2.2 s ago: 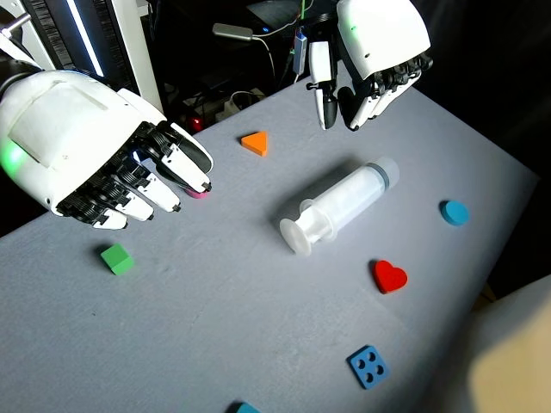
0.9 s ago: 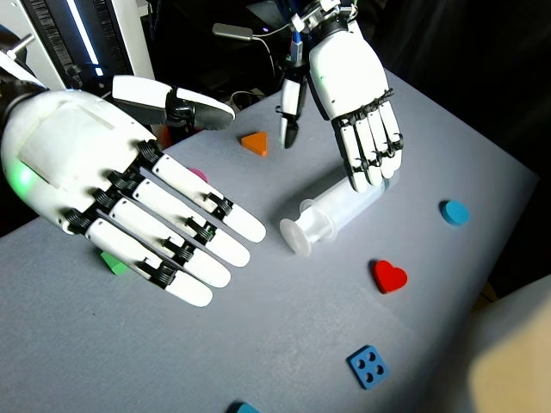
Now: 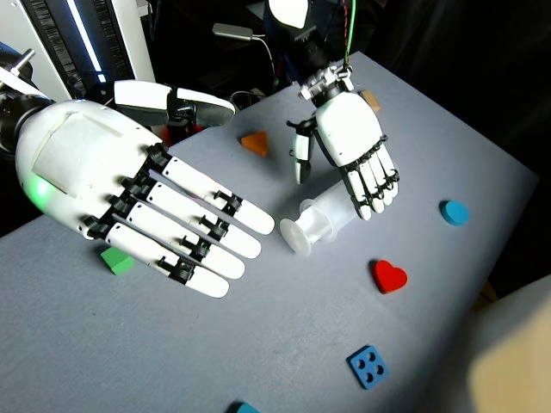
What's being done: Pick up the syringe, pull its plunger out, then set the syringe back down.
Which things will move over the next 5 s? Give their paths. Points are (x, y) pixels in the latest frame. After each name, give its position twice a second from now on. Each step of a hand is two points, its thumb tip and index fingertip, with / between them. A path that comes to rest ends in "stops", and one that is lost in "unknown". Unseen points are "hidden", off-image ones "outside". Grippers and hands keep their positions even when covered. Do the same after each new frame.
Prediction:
large translucent plastic syringe: (341, 205) (341, 205) (341, 205) (339, 203) (337, 200) (331, 196) (340, 192) (342, 182) (333, 183) (342, 182) (348, 182)
left robot hand: (233, 112)/(273, 228) (233, 112)/(273, 229) (233, 111)/(273, 228) (234, 111)/(273, 227) (234, 110)/(274, 226) (235, 107)/(275, 225) (231, 111)/(280, 241) (255, 127)/(312, 240) (245, 155)/(322, 225) (251, 164)/(325, 216) (268, 176)/(342, 224)
right robot hand: (300, 183)/(366, 219) (303, 192)/(365, 231) (302, 197)/(362, 239) (305, 197)/(359, 238) (308, 195)/(352, 236) (300, 197)/(343, 224) (309, 189)/(350, 230) (311, 176)/(351, 226) (299, 174)/(331, 227) (309, 173)/(339, 227) (316, 172)/(348, 227)

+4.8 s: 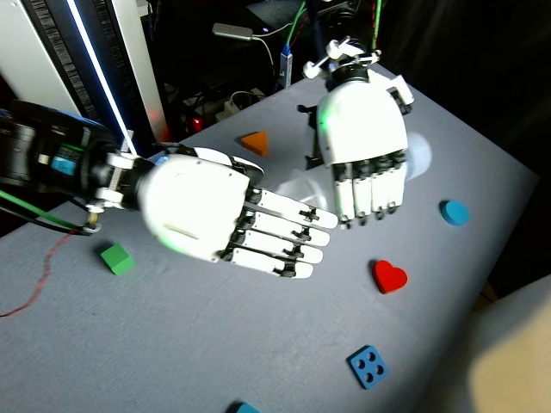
large translucent plastic syringe: (345, 182) (351, 182) (353, 182) (356, 182) (355, 182) (347, 182) (339, 183) (330, 186) (321, 191) (315, 197) (309, 202)
left robot hand: (263, 175)/(337, 222) (275, 178)/(348, 228) (280, 181)/(356, 230) (286, 181)/(362, 231) (288, 183)/(354, 225) (281, 182)/(345, 222) (275, 181)/(335, 219) (265, 184)/(318, 221) (249, 192)/(294, 231) (236, 200)/(278, 242) (224, 213)/(261, 257)
right robot hand: (313, 172)/(343, 227) (320, 172)/(356, 226) (322, 172)/(359, 226) (323, 171)/(362, 226) (321, 171)/(359, 227) (315, 170)/(351, 227) (309, 169)/(344, 228) (306, 168)/(341, 228) (310, 168)/(347, 229) (313, 168)/(353, 229) (316, 168)/(358, 228)

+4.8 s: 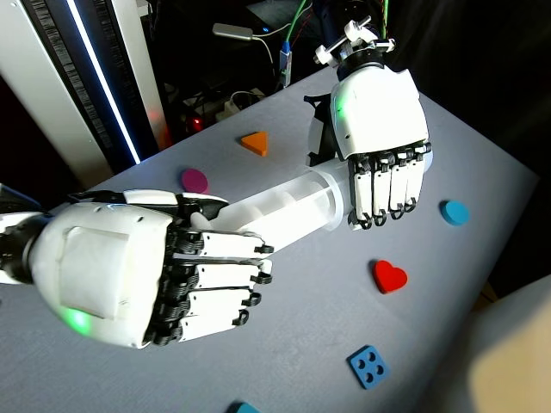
large translucent plastic syringe: (312, 200) (306, 206) (306, 206) (306, 207) (305, 207) (292, 210) (280, 212) (277, 216) (281, 222) (278, 226) (271, 227)
left robot hand: (229, 206)/(268, 249) (216, 224)/(251, 269) (214, 225)/(246, 271) (213, 226)/(264, 282) (214, 228)/(295, 299) (202, 203)/(282, 292) (191, 177)/(269, 285) (191, 166)/(267, 277) (198, 165)/(274, 269) stops
right robot hand: (314, 168)/(356, 228) (318, 168)/(361, 227) (320, 167)/(363, 225) (320, 166)/(363, 224) (319, 166)/(362, 222) (305, 173)/(339, 230) (292, 180)/(316, 238) (289, 186)/(310, 244) (292, 193)/(314, 250) (288, 198)/(310, 254) (280, 201)/(302, 256)

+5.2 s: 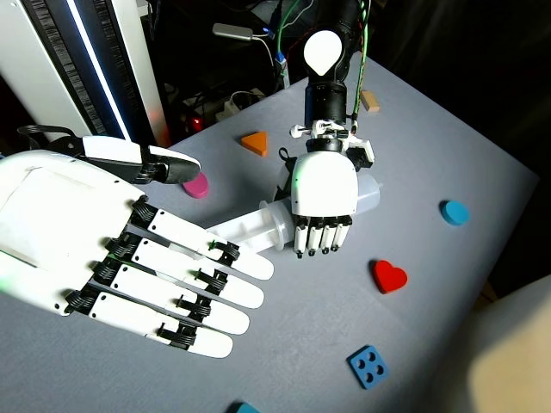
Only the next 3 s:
large translucent plastic syringe: (269, 227) (271, 233) (274, 238) stops
right robot hand: (278, 201)/(299, 256) (276, 208)/(302, 266) (273, 214)/(305, 276) (260, 214)/(307, 285) (262, 207)/(316, 280) (275, 199)/(341, 267) (294, 191)/(376, 249)

